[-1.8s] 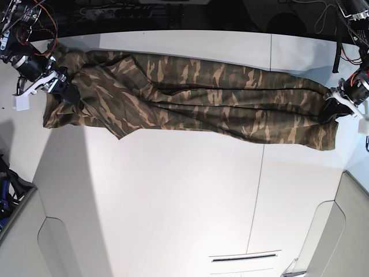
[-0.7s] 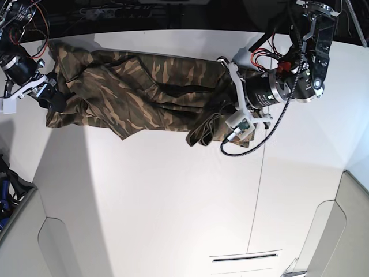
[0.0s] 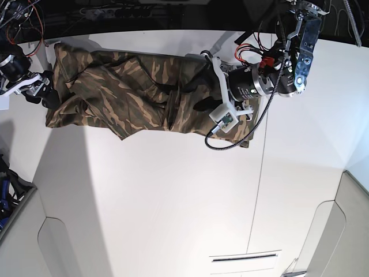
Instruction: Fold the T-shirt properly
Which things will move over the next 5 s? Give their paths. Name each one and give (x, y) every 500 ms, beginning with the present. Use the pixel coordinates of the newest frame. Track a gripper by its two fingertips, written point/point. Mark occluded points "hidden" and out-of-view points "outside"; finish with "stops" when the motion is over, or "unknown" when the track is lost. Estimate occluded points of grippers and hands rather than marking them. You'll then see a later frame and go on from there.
camouflage T-shirt: (147, 94) (147, 94) (147, 94) (146, 93) (138, 92) (112, 97) (131, 103) (155, 107) (161, 101) stops
robot's left gripper: (192, 106)/(180, 88) (188, 107)/(175, 89) (189, 108)/(176, 90) (191, 108)/(178, 91) (198, 115)/(184, 99) (223, 117)/(208, 103) (216, 91)/(201, 80) (208, 86)/(193, 77) (207, 86)/(193, 77) (251, 111)/(240, 106) (213, 103)/(203, 93)
robot's right gripper: (53, 107)/(38, 102) (55, 96)/(42, 89) (76, 96)/(65, 91) (81, 96)/(79, 95) (70, 97)/(69, 97) (37, 109)/(35, 109) (56, 138)/(54, 139) (161, 114)/(152, 122) (208, 90)/(194, 109) (177, 140)/(159, 154) (139, 184)/(139, 184)

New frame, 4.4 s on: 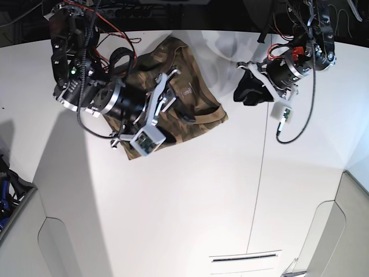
camouflage T-shirt: (161, 101) (161, 99) (161, 97) (173, 96) (189, 96) (199, 96) (201, 97) stops
robot's left gripper: (241, 103)/(230, 98) (232, 110)/(222, 102) (178, 81)/(169, 72) (189, 101)/(181, 92) (208, 126)/(198, 118) (204, 132)/(194, 125) (219, 144)/(208, 135) (238, 121)/(227, 113) (242, 108)/(231, 101) (240, 104)/(229, 99) (258, 114)/(246, 107)
robot's right gripper: (191, 120)/(175, 138) (139, 181)/(139, 181) (142, 166)/(141, 166) (144, 150)/(144, 150) (154, 115)/(154, 115) (171, 89)/(170, 89) (149, 108)/(149, 108) (171, 128)/(171, 128) (177, 128)/(177, 128) (177, 128)/(177, 128) (164, 141)/(163, 141)

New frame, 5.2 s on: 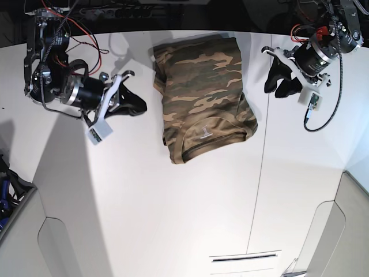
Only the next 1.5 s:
robot's left gripper: (272, 98)/(260, 91) (268, 26)/(256, 20) outside outside
robot's right gripper: (145, 115)/(145, 115) (121, 38)/(121, 38) outside outside

